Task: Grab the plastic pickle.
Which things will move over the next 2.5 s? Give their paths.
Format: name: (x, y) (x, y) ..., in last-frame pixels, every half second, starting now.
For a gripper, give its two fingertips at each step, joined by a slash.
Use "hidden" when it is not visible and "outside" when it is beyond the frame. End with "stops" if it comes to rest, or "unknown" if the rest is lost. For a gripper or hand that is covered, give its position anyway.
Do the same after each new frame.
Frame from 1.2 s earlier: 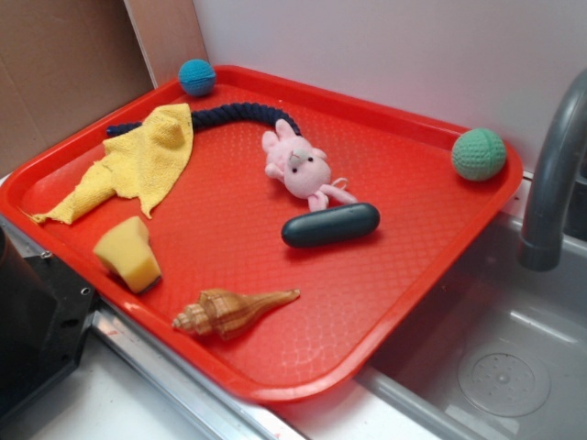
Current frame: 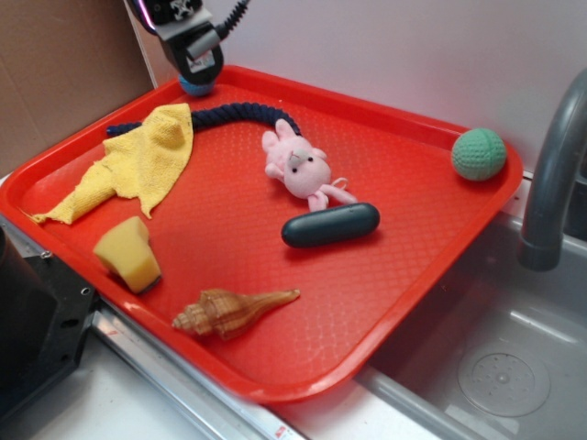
pink plush bunny: (302, 168) (302, 168) (302, 168) (303, 163) (305, 156) (301, 164)
robot's right gripper: (181, 36)/(216, 71) (182, 37)/(217, 72) (253, 119)/(285, 167) (317, 195)/(341, 245) (340, 220)/(358, 264) (354, 234)/(366, 265)

